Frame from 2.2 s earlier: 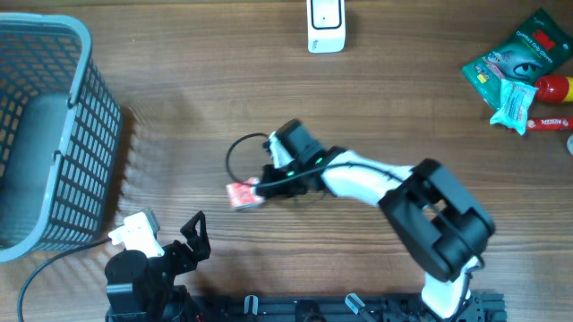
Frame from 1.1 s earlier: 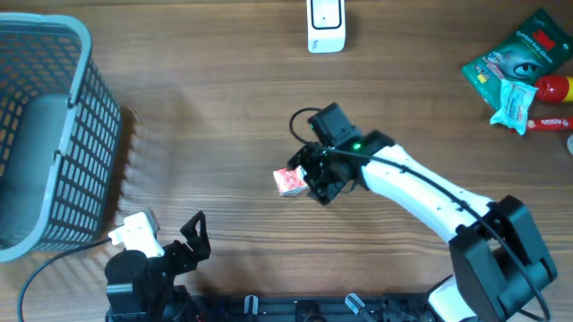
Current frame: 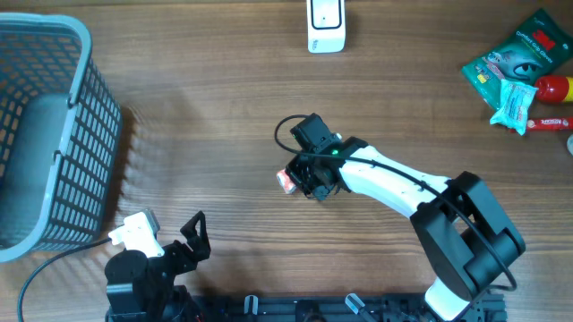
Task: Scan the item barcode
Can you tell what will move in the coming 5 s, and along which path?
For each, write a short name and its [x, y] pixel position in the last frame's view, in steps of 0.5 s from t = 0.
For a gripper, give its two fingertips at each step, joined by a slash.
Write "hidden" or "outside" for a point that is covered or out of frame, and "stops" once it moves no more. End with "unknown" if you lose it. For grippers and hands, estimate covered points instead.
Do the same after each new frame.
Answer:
small red and white packet: [293, 177] [251, 182] [252, 193] [244, 178] [244, 182] hidden hidden hidden hidden hidden hidden
robot's right gripper: [295, 181]/[296, 182] [255, 188]/[256, 188] [254, 194]/[253, 194] [243, 174]/[242, 173] [247, 182]/[246, 181] [279, 174]/[280, 173] [318, 79]/[319, 78] [331, 1]/[332, 0] outside outside [534, 73]/[536, 73]

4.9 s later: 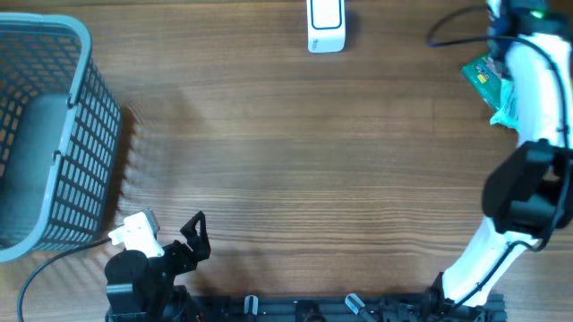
small red and white packet: hidden [529, 137] [533, 148] [535, 154] stops
robot's left gripper: [160, 229]/[200, 215] [160, 229]/[200, 215] [160, 229]/[200, 215] [160, 229]/[200, 215] [160, 229]/[200, 215] [160, 229]/[200, 215] [160, 229]/[200, 215] [160, 229]/[200, 215] [160, 229]/[200, 215] [160, 229]/[200, 215] [145, 164]/[190, 165]
robot's right gripper: [530, 54]/[532, 54] [526, 141]/[549, 149] [519, 49]/[568, 75] [527, 77]/outside [505, 96]/[556, 121] [463, 143]/[511, 156] [460, 152]/[508, 159] [441, 157]/[484, 164] [438, 160]/[480, 168] stops

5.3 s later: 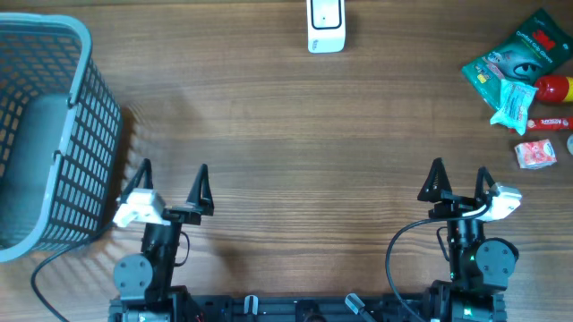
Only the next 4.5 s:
robot's left gripper: [153, 161]/[201, 165] [154, 171]/[201, 171] stops
robot's right gripper: [438, 160]/[480, 168] [438, 160]/[480, 168] [438, 160]/[480, 168] [439, 160]/[481, 169] [436, 162]/[485, 168] [434, 163]/[483, 168] [434, 163]/[483, 168] [425, 163]/[475, 164] stops

